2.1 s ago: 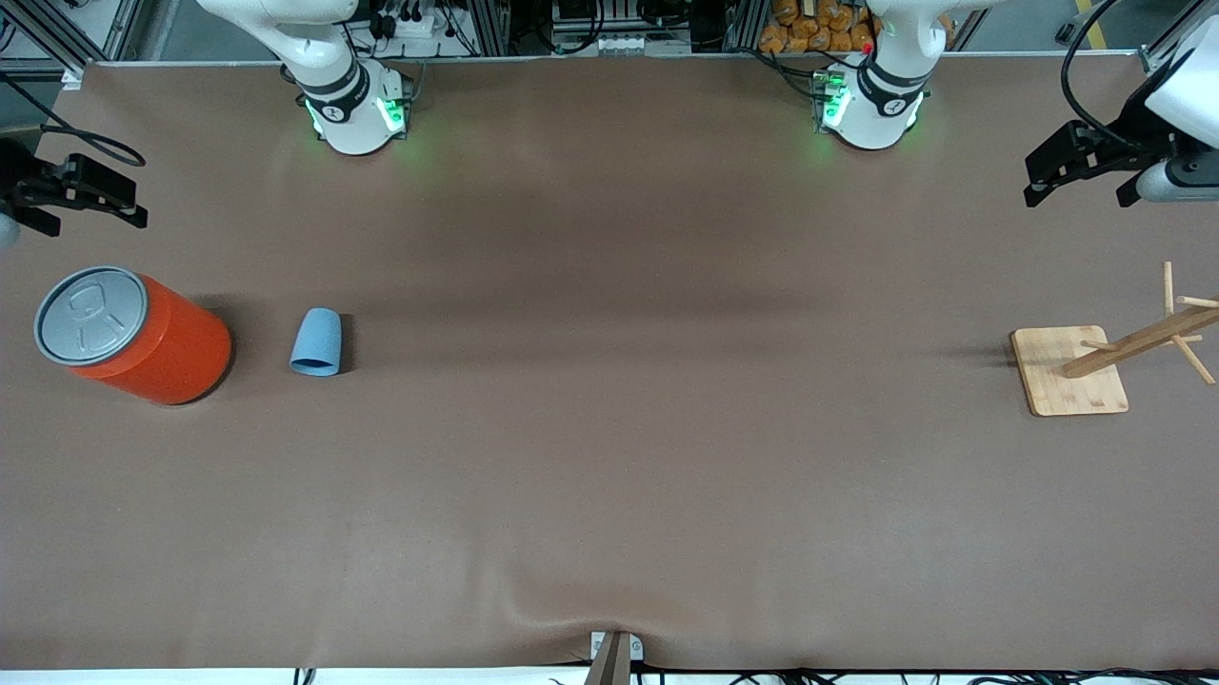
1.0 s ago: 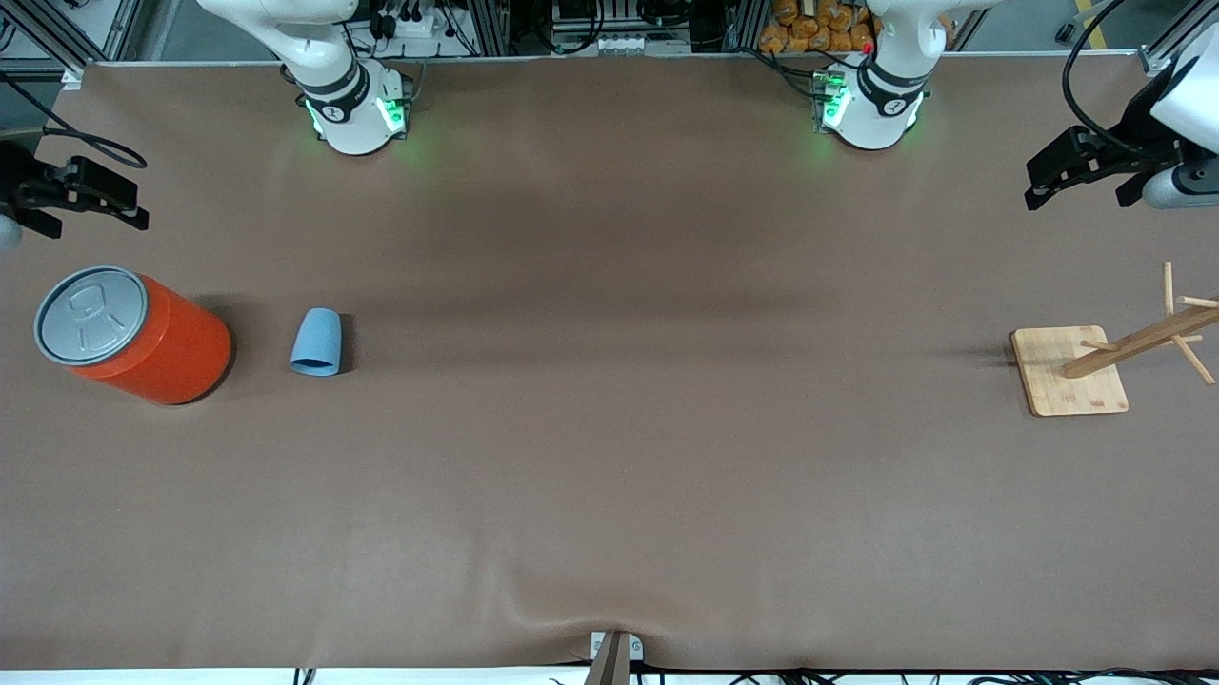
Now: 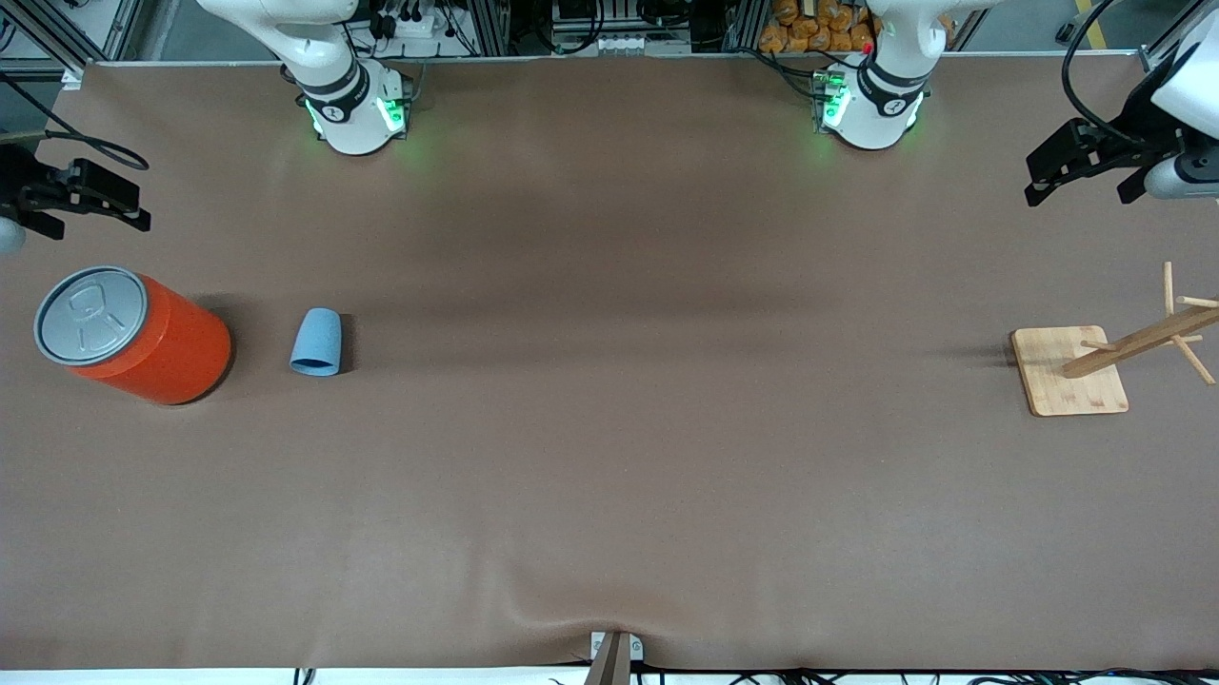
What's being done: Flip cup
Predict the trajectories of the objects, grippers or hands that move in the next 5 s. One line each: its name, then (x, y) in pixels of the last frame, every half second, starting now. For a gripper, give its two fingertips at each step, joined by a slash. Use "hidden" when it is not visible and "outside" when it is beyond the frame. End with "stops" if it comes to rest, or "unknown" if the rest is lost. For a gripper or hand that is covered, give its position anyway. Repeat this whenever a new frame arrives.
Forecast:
blue cup: (318, 342) (318, 342) (318, 342) (318, 342) (318, 342) (318, 342) (332, 346) (357, 353) (438, 355) (561, 354) (627, 347)
robot's left gripper: (1032, 201)/(1116, 197) (991, 217)/(1074, 219) (950, 240)/(1032, 248) (926, 250)/(1008, 262) (924, 260)/(1005, 271) (933, 264)/(1014, 274) (944, 272)/(1023, 281) (939, 283)/(1016, 291) (941, 296)/(1014, 305) (903, 326)/(954, 332) (864, 339)/(893, 341)
robot's right gripper: (65, 231)/(145, 223) (112, 265)/(184, 257) (180, 303)/(240, 296) (249, 329)/(300, 325) (271, 342)/(320, 335) (284, 339)/(331, 333) (293, 346)/(335, 340) (312, 357)/(351, 348) (389, 361)/(430, 337) (531, 364)/(558, 324) (633, 370)/(639, 332)

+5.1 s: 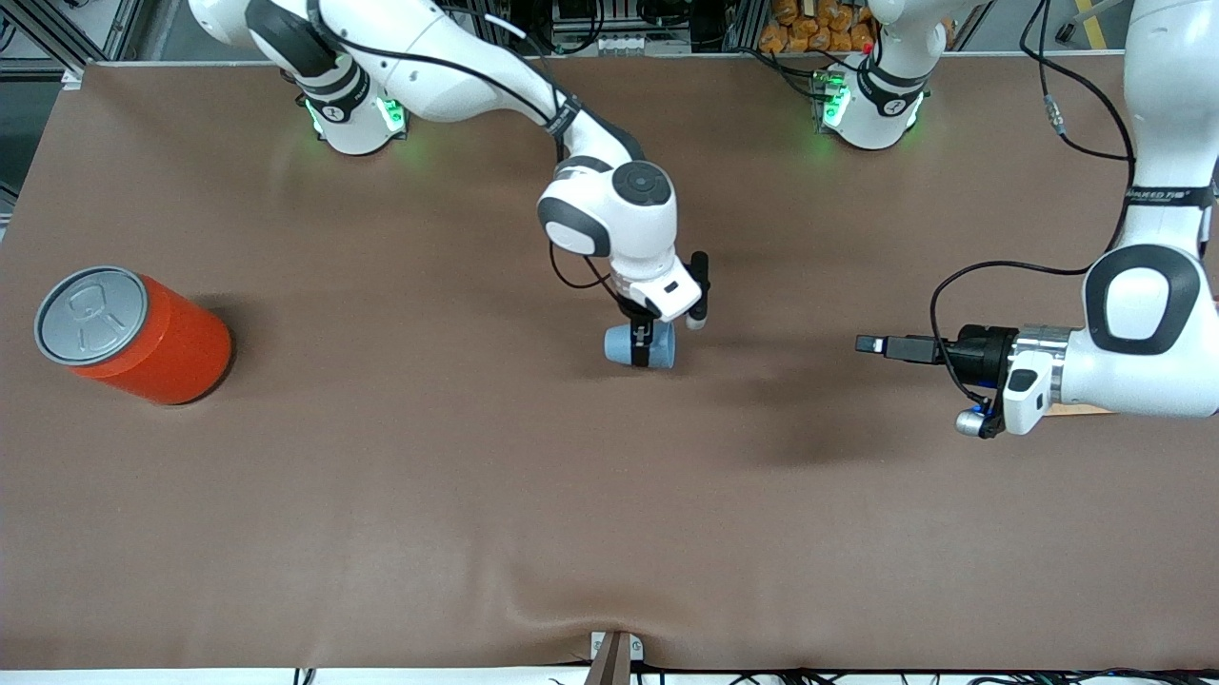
blue cup: (640, 344) (651, 329) (652, 331) (653, 334) (653, 335) (653, 335) (654, 334) (654, 333) (674, 336) (762, 348) (880, 384)
robot's left gripper: (857, 343)/(880, 343) (823, 338)/(838, 339) (811, 336)/(822, 335) (792, 334)/(800, 331) (752, 331)/(758, 330) (693, 339)/(702, 341) (674, 338)/(682, 341) (662, 332)/(668, 335) (671, 337)/(672, 337) (761, 351)/(763, 351) (873, 386)/(876, 386)
robot's right gripper: (642, 363)/(645, 327) (655, 347)/(655, 313) (657, 345)/(658, 310) (656, 353)/(658, 312) (655, 332)/(657, 290) (604, 348)/(622, 301) (399, 399)/(452, 353) (181, 377)/(262, 342) (107, 293)/(192, 284) (107, 253)/(188, 251) (88, 250)/(168, 248)

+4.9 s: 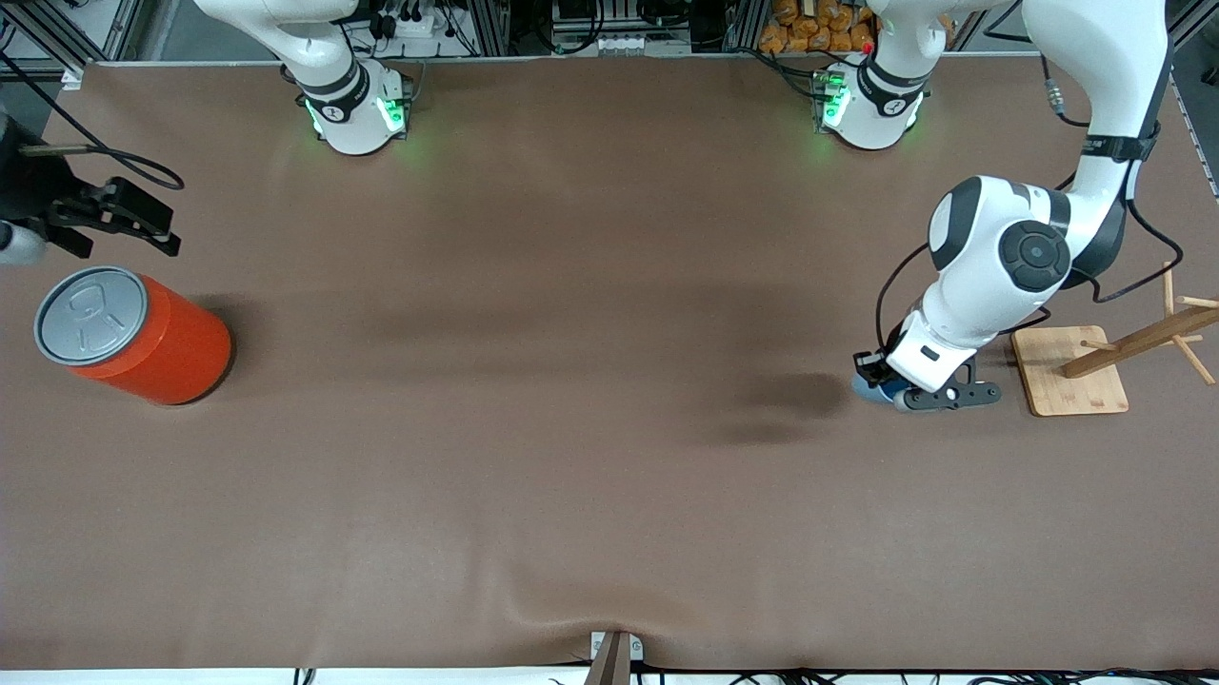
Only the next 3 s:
blue cup: (880, 382) (884, 395) (893, 404) stops
robot's left gripper: (869, 382)/(872, 382) (874, 402)/(877, 402) (882, 408)/(896, 407) (886, 411)/(945, 405) (905, 358)/(976, 349) (942, 294)/(1020, 286) (981, 263)/(1066, 258)
robot's right gripper: (93, 251)/(174, 249) (67, 237)/(148, 235) (57, 212)/(140, 210) (44, 207)/(128, 207) stops

